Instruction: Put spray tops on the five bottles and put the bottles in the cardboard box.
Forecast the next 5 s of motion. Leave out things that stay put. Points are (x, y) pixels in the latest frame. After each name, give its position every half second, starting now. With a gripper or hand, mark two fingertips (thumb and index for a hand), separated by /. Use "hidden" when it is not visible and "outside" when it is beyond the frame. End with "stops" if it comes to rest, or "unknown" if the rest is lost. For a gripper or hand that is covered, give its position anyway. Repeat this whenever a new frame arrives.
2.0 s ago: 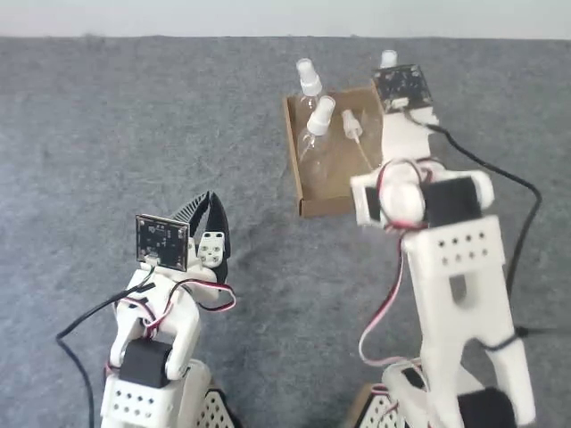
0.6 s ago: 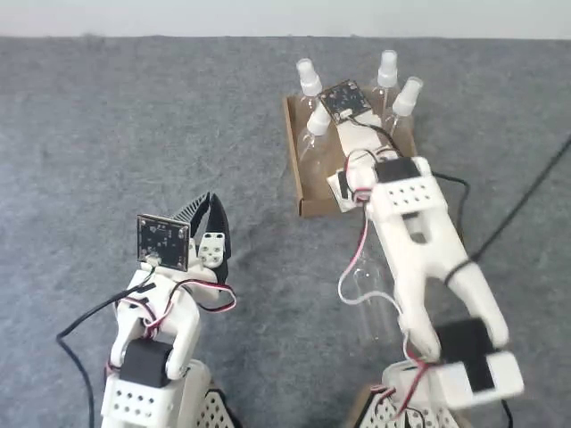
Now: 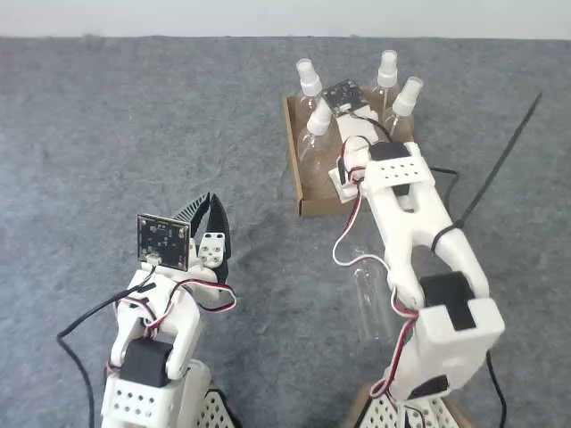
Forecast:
clear plastic bottle: (370, 296) (370, 296) (370, 296) (370, 296) (370, 296) (370, 296) (370, 296) (355, 299) (350, 301) stops
left gripper: (209, 193)/(214, 193) (209, 193)/(214, 193) (209, 193)/(214, 193) (210, 194)/(215, 194) (208, 186)/(213, 187) (202, 207)/(207, 208) (195, 228)/(201, 229) (194, 262)/(200, 263) (194, 271)/(200, 271) stops
right gripper: (344, 151)/(367, 144) (345, 152)/(367, 145) (346, 152)/(367, 146) (360, 147)/(382, 141) (375, 181)/(397, 175) (372, 228)/(389, 222) (370, 275)/(381, 270) (373, 285)/(381, 282) (373, 294)/(380, 291) stops

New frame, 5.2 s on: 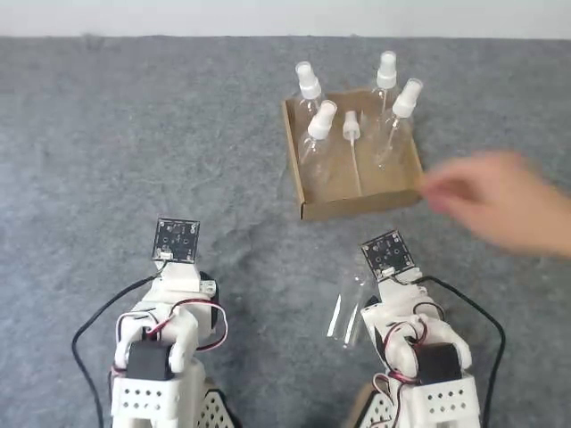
white spray top with dip tube: (354, 145) (355, 145) (358, 142) (364, 138) (369, 135) (421, 237) (392, 269) stops
human hand: (428, 201)/(421, 185) (377, 173)/(375, 158) (362, 160)/(360, 147) (371, 156)/(368, 145) (381, 152)/(376, 144) (474, 245)/(465, 235) outside outside outside outside outside

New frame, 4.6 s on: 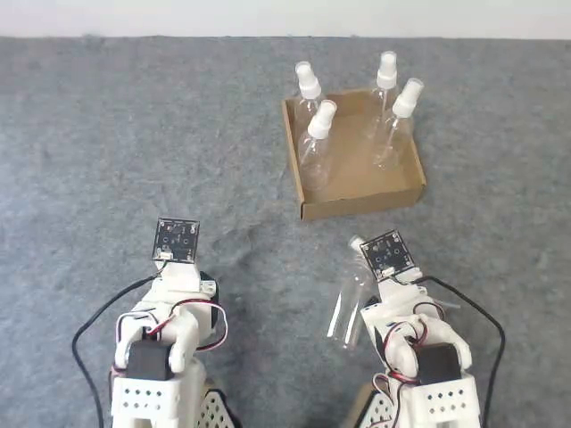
right gripper: (373, 297)/(380, 293) (373, 297)/(380, 293) (373, 297)/(380, 293) (373, 297)/(380, 293) (373, 297)/(380, 293) (371, 287)/(378, 283) (368, 274)/(377, 270) (387, 235)/(400, 228) (365, 239)/(387, 223) (361, 254)/(381, 236) (362, 252)/(373, 240)

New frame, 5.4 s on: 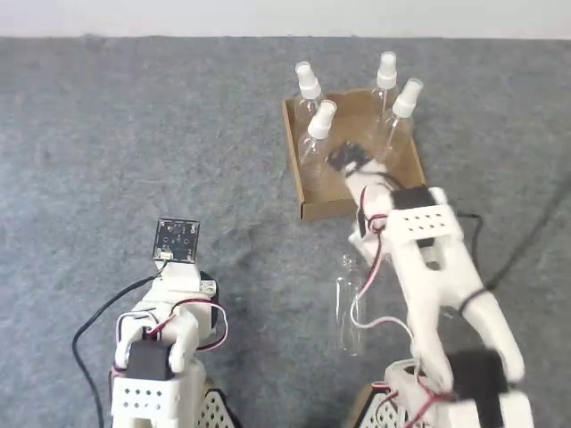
left gripper: (194, 271)/(200, 271) (194, 271)/(200, 271) (194, 271)/(200, 271) (194, 271)/(200, 271) (194, 271)/(200, 271) (194, 271)/(200, 271) (194, 271)/(200, 271) (193, 266)/(199, 266) (164, 216)/(170, 217) (195, 198)/(212, 198) (237, 218)/(273, 218)
right gripper: (363, 238)/(375, 226) (326, 235)/(339, 225) (290, 232)/(304, 223) (266, 234)/(283, 225) (294, 256)/(322, 247) (322, 279)/(360, 268) (336, 292)/(368, 283) (409, 261)/(439, 253) (466, 269)/(493, 255) (486, 280)/(511, 262) (487, 282)/(511, 263)

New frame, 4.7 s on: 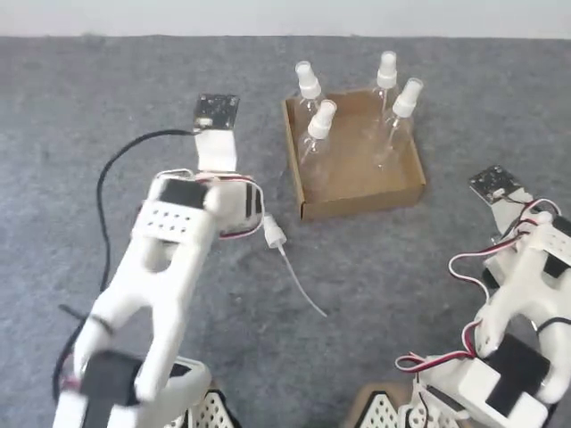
white spray top with dip tube: (285, 255) (280, 257) (256, 264) (236, 265) (222, 248) (216, 229) (211, 231) (205, 235) (199, 240) (161, 189) (114, 125)
left gripper: (225, 202)/(250, 202) (242, 224)/(277, 224) (245, 227)/(263, 228) (234, 228)/(251, 230) (229, 208)/(245, 213) (221, 180)/(239, 185) (216, 172)/(235, 176) (213, 168)/(231, 172) (209, 164)/(228, 167) (160, 124)/(180, 125) (100, 76)/(121, 73)
right gripper: (487, 282)/(511, 263) (487, 282)/(511, 263) (487, 282)/(511, 263) (487, 282)/(511, 263) (487, 282)/(511, 263) (486, 271)/(511, 253) (481, 256)/(506, 238) (474, 241)/(500, 223) (468, 226)/(494, 208) (363, 234)/(388, 212) (233, 247)/(257, 220)

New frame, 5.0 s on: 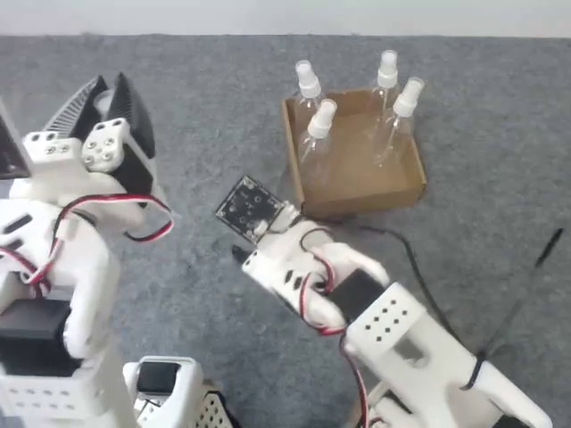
white spray top with dip tube: (114, 125) (165, 134) (180, 149) (206, 159) (220, 177) (230, 198) (233, 199) (239, 198) (241, 198) (243, 199) (256, 165)
clear plastic bottle: hidden (246, 252) (246, 252) (245, 248) (246, 243) (249, 239) (254, 239) (267, 230) (270, 227) (270, 227) (285, 200)
left gripper: (100, 76)/(121, 73) (153, 83)/(171, 82) (167, 100)/(183, 98) (200, 111)/(216, 112) (196, 112)/(216, 114) (180, 111)/(205, 112) (204, 142)/(229, 144) (215, 151)/(236, 154) (186, 136)/(210, 138) (201, 135)/(227, 136) (154, 144)/(179, 144)
right gripper: (233, 247)/(257, 220) (213, 245)/(239, 218) (213, 244)/(240, 217) (213, 230)/(242, 204) (214, 226)/(245, 201) (217, 226)/(249, 202) (219, 226)/(251, 202) (227, 218)/(260, 194) (227, 218)/(260, 194) (227, 218)/(260, 194) (245, 187)/(282, 166)

